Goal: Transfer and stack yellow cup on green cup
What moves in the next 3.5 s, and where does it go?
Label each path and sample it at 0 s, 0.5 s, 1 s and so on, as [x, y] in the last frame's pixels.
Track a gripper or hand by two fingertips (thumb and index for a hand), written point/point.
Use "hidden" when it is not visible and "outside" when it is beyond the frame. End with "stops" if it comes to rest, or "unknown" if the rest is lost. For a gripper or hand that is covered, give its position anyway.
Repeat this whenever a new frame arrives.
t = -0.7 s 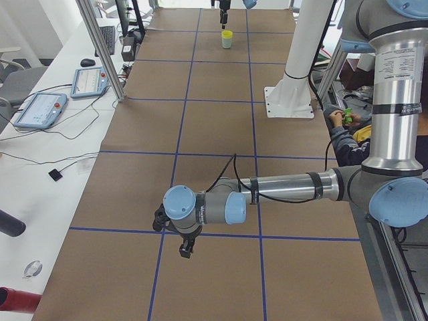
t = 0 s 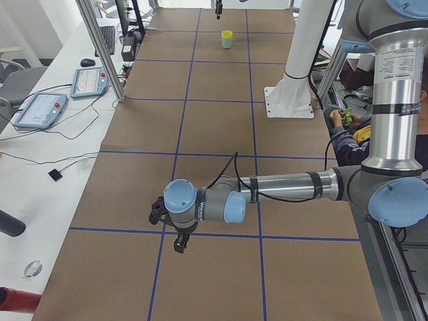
green-handled reacher tool: [345, 111] [345, 111] [346, 111] [345, 109] [348, 100] [351, 90] [352, 86] [350, 86]
hand on the right: [349, 114]/[345, 121] [349, 114]/[345, 121] [350, 114]/[346, 121] [350, 114]/[346, 121] [352, 110]/[350, 116] [354, 106]/[354, 111] [356, 102]/[357, 107] [357, 100]/[358, 104]
robot's left gripper: [184, 245]/[192, 221] [182, 238]/[190, 215] [184, 239]/[191, 215] [184, 238]/[191, 214] [189, 245]/[195, 221] [190, 253]/[196, 229] stops
robot's right gripper: [218, 19]/[217, 13] [223, 6]/[221, 1] [232, 6]/[232, 1] stops

